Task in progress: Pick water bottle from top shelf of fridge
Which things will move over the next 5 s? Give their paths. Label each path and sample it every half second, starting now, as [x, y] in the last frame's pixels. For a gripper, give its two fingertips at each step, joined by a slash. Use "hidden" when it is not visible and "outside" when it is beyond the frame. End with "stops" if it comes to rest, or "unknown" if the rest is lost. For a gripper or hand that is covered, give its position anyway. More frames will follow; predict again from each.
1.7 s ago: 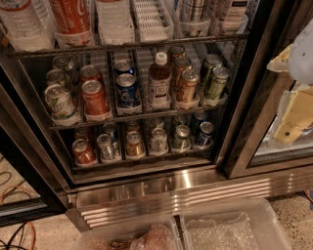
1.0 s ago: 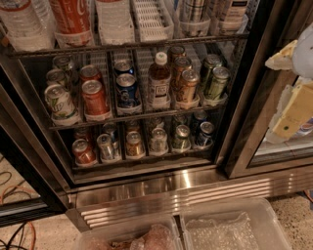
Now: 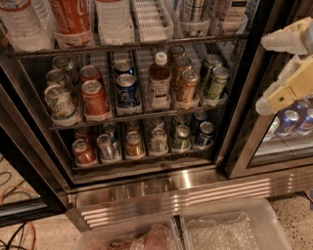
robot gripper with yellow fingers: [259, 109]/[262, 42] [252, 109]/[258, 39] [236, 104]/[244, 33] [215, 95]/[224, 25] [195, 86]/[209, 19] [175, 76]/[196, 14] [155, 66]/[182, 8] [136, 60]/[166, 8] [122, 50]/[154, 0] [118, 51]/[151, 1] [116, 52]/[149, 3]

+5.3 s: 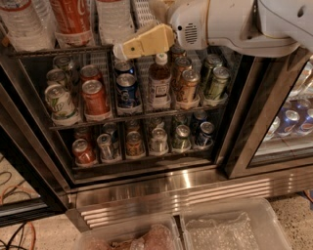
robot gripper with yellow fingers: [115, 52]/[149, 5] [117, 51]/[147, 9] [115, 45]/[140, 7] [114, 44]/[130, 6] [114, 46]/[129, 10] [114, 46]/[128, 10] [114, 46]/[128, 10] [116, 44]/[129, 8] [124, 37]/[134, 0] [125, 43]/[132, 5] [121, 41]/[129, 7]

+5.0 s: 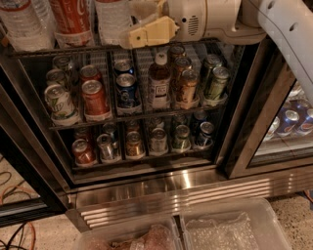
robot gripper with yellow fingers: [121, 41]/[129, 7] [119, 40]/[127, 7] [116, 47]/[129, 8] [111, 45]/[134, 4] [109, 44]/[137, 1] [104, 39]/[137, 0] [97, 34]/[132, 0] [93, 30]/[127, 0] [93, 24]/[124, 0] [94, 19]/[122, 0] [96, 17]/[120, 1]

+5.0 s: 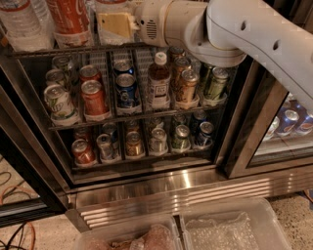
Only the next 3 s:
clear plastic water bottle: [114, 18] [114, 18] [113, 11] [112, 5] [109, 3] [106, 15] [102, 28]
robot gripper with yellow fingers: [96, 17]/[120, 1] [97, 17]/[120, 1] [95, 8]/[118, 1] [92, 0]/[116, 0] [87, 0]/[112, 0] [83, 14]/[107, 3] [83, 38]/[106, 12]

